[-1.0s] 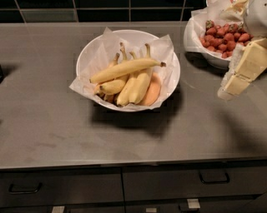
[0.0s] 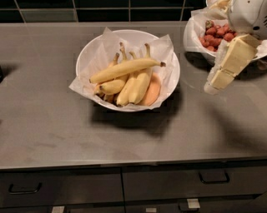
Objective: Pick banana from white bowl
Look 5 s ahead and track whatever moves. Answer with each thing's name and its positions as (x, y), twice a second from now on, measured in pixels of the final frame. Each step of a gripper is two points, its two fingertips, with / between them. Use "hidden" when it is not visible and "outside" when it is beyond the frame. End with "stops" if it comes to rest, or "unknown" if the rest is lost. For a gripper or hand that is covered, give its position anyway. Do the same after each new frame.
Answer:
robot gripper: (209, 91)/(204, 12) (199, 88)/(192, 14) (191, 89)/(184, 17) (174, 88)/(166, 29) (169, 82)/(162, 39) (155, 79)/(148, 37) (144, 77)/(137, 36) (137, 76)/(129, 37) (133, 77)/(123, 42) (132, 82)/(122, 47) (132, 78)/(125, 53)

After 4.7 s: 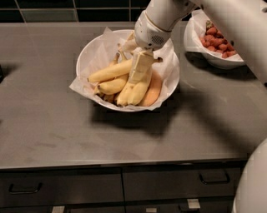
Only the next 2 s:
yellow banana: (123, 68) (124, 68) (127, 67) (131, 62) (136, 48)
robot gripper: (132, 83)/(122, 49) (132, 76)/(127, 55) (134, 73)/(131, 57) (138, 69)/(134, 52) (143, 57)/(139, 40)

